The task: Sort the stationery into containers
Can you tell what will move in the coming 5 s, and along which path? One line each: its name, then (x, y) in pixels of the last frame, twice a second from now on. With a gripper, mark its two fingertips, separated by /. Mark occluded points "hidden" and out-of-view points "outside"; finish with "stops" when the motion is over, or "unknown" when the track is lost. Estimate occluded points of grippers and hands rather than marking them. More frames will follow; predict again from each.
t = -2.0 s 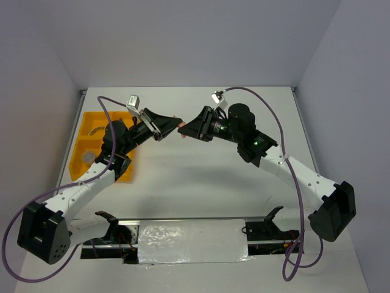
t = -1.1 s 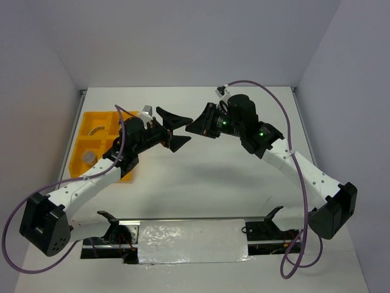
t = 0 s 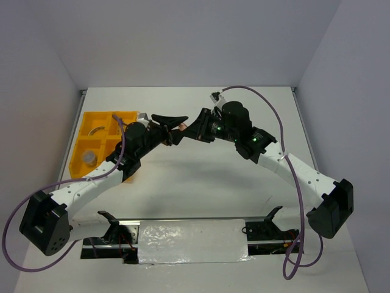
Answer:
orange highlighter: (182, 126) (180, 121) (178, 117) (173, 111) (169, 105) (170, 104) (175, 108) (173, 107) (175, 112) (176, 111) (172, 107)
robot's left gripper: (188, 126)/(186, 116) (186, 122)/(186, 117) (186, 119)/(187, 114) (180, 113)/(181, 109) (176, 107)/(177, 103) (179, 108)/(180, 105) (181, 106)/(189, 99) (167, 103)/(176, 100) (166, 100)/(171, 99) (170, 101)/(171, 100) (167, 101)/(168, 101)
robot's right gripper: (182, 133)/(184, 134) (183, 132)/(185, 133) (182, 129)/(184, 130) (173, 120)/(175, 121) (169, 115)/(170, 115) (170, 118)/(172, 117) (171, 117)/(172, 116) (174, 119)/(175, 118) (177, 123)/(178, 123) (178, 124)/(179, 123) (173, 117)/(174, 117)

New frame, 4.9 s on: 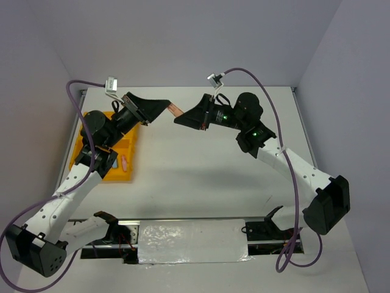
orange highlighter: (174, 110) (162, 95) (160, 101) hidden (161, 128) (126, 140) (122, 157) (120, 165) stops
robot's left gripper: (169, 102)/(170, 102) (157, 90)/(158, 90) (157, 96)/(159, 96) (178, 109)/(183, 108) (169, 114)/(171, 113) (122, 138)/(125, 137) (110, 152)/(119, 150) (105, 143)/(124, 137) (82, 144)/(106, 134) (58, 181)/(82, 166) (58, 184)/(82, 170)
robot's right gripper: (175, 118)/(176, 118) (161, 104)/(162, 104) (162, 113)/(162, 113) (166, 126)/(167, 126) (169, 129)/(171, 128) (197, 137)/(204, 136) (202, 144)/(208, 140) (212, 125)/(226, 120) (259, 134)/(283, 135) (291, 155)/(318, 159) (283, 158)/(309, 160)

